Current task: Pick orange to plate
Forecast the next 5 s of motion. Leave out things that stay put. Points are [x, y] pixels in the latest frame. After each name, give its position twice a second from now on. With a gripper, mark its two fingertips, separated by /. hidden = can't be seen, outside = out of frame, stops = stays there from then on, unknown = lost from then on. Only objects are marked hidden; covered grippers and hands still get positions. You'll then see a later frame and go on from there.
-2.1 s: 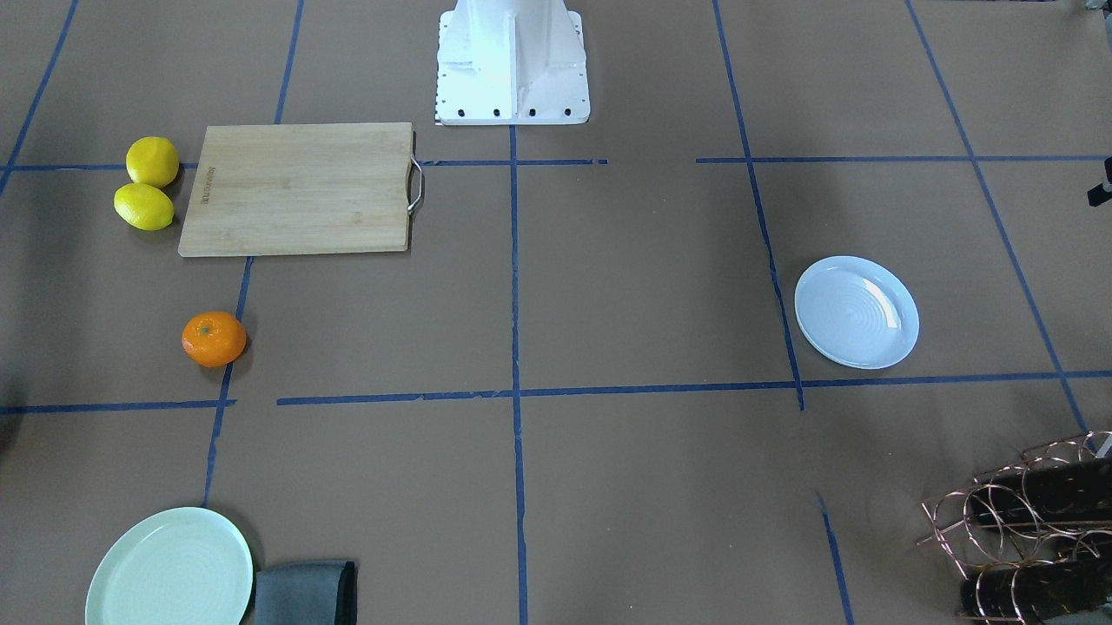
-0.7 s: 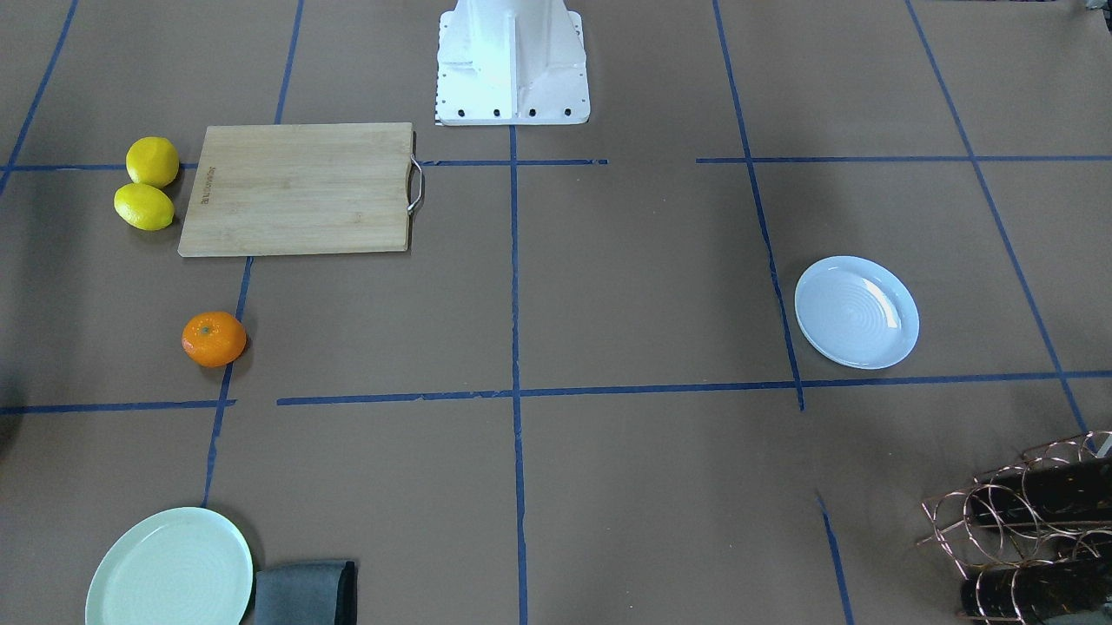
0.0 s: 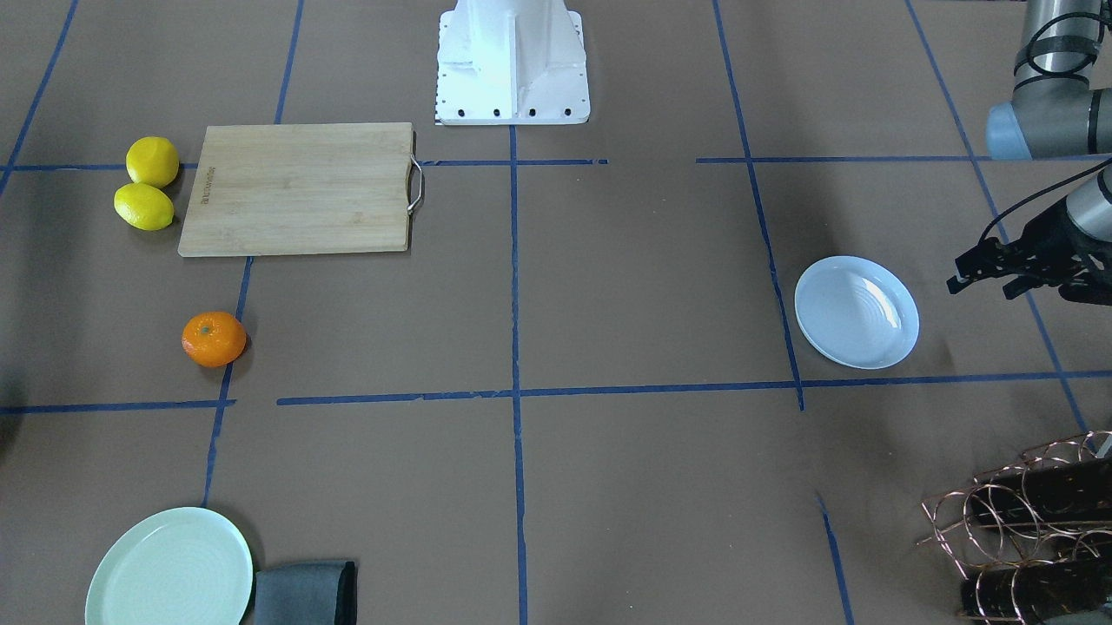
pale blue plate: [857, 312] [857, 312] [857, 312] [854, 309] [851, 305] [848, 301] [755, 302] [610, 295] [516, 296] [502, 299] [501, 299]
robot's left gripper: [1002, 294]/[950, 288] [972, 303]/[919, 298] [956, 306]/[906, 300] [950, 306]/[902, 301] [924, 306]/[888, 301] [900, 305]/[898, 305] [833, 303]/[832, 302] [646, 287]/[644, 287] [575, 296]/[574, 295] [569, 291]/[547, 286] [578, 283]/[528, 273]
robot's right gripper: outside outside outside outside outside outside outside outside outside outside [111, 296]/[38, 303]

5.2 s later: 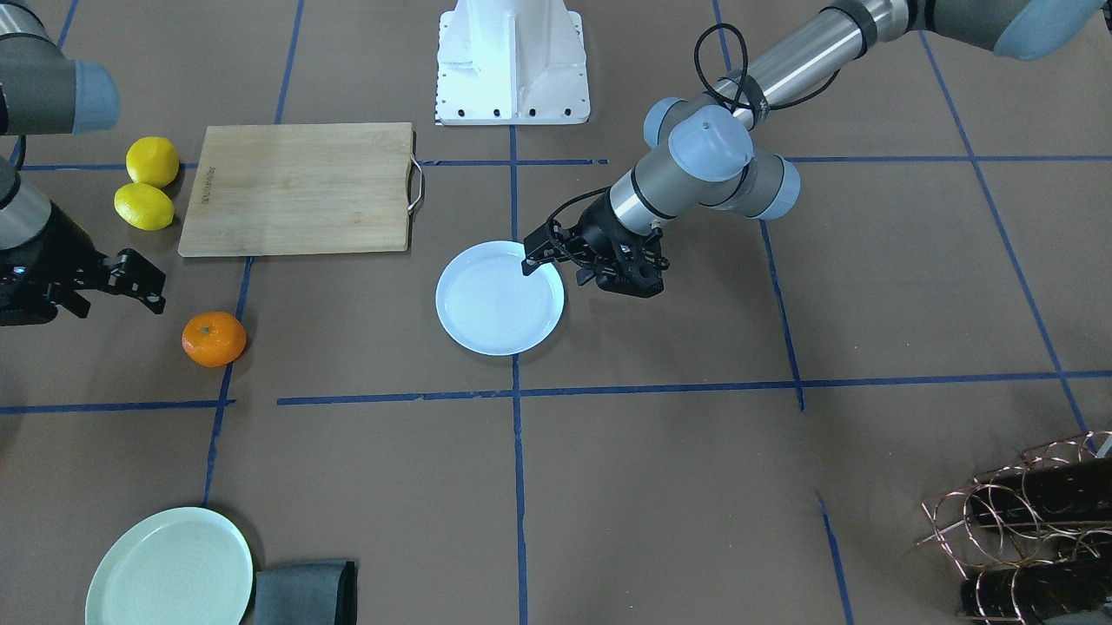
orange: [214, 339] [214, 339] [214, 339] [214, 339] [214, 339] [269, 329] [369, 311] [461, 292] [490, 288] stops
robot's left gripper: [575, 280]/[525, 270] [572, 279]/[523, 268] [571, 279]/[521, 268] [570, 277]/[520, 266] [570, 277]/[520, 266] [568, 275]/[518, 264] [579, 242]/[530, 222] [585, 239]/[537, 218] [585, 238]/[537, 218] [598, 240]/[550, 217] [726, 254]/[679, 228]
robot's right gripper: [159, 308]/[90, 311] [220, 319]/[154, 319] [233, 327]/[168, 327] [245, 335]/[181, 335] [250, 341]/[187, 340] [256, 340]/[204, 339] [383, 321]/[334, 320] [501, 297]/[454, 294] [518, 295]/[472, 292] [521, 296]/[468, 292] [477, 277]/[418, 274]

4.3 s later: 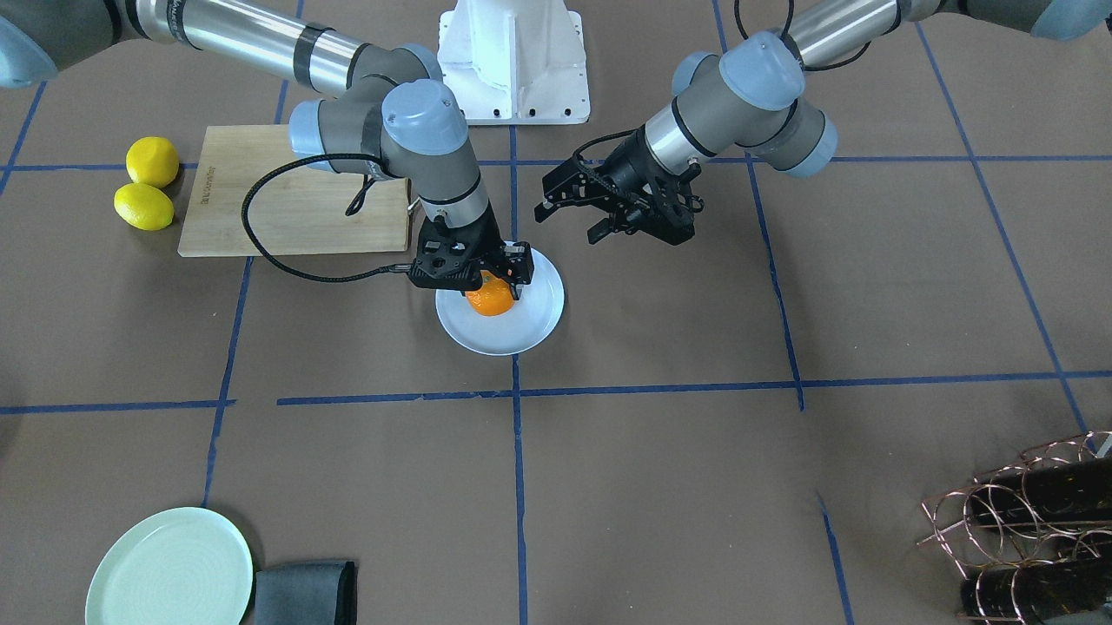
robot's left gripper: [587, 238]/[538, 217] [654, 245]/[606, 222] [842, 267]/[794, 237] [1059, 280]/[994, 248] outside outside outside outside stops
robot's right gripper: [517, 298]/[471, 294] [517, 286]/[460, 282] [351, 277]/[294, 272] [78, 288]/[10, 294] outside outside outside outside outside outside outside

